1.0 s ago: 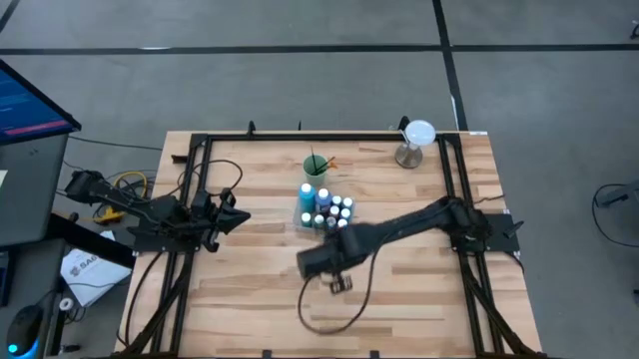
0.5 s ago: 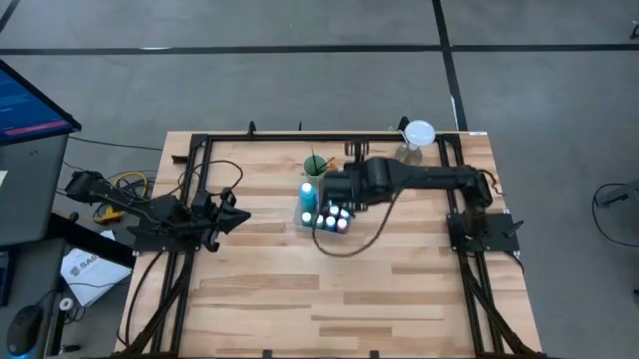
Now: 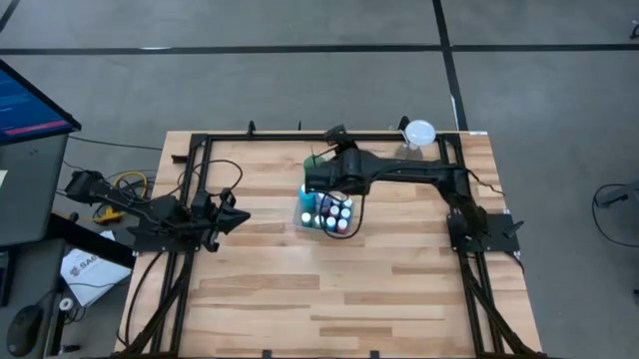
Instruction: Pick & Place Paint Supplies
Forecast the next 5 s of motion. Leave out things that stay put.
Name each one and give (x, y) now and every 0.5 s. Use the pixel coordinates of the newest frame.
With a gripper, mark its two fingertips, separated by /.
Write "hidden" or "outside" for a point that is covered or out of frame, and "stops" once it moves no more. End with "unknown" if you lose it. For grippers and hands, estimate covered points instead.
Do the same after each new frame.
robot's right gripper: (349, 140)/(349, 140) (344, 139)/(344, 139) (341, 141)/(341, 141) (341, 146)/(340, 144) (342, 147)/(338, 141) (369, 145)/(372, 136) (449, 161)/(451, 155) (432, 186)/(432, 182) (420, 211)/(419, 206) (405, 228)/(405, 226) (404, 229)/(404, 226)

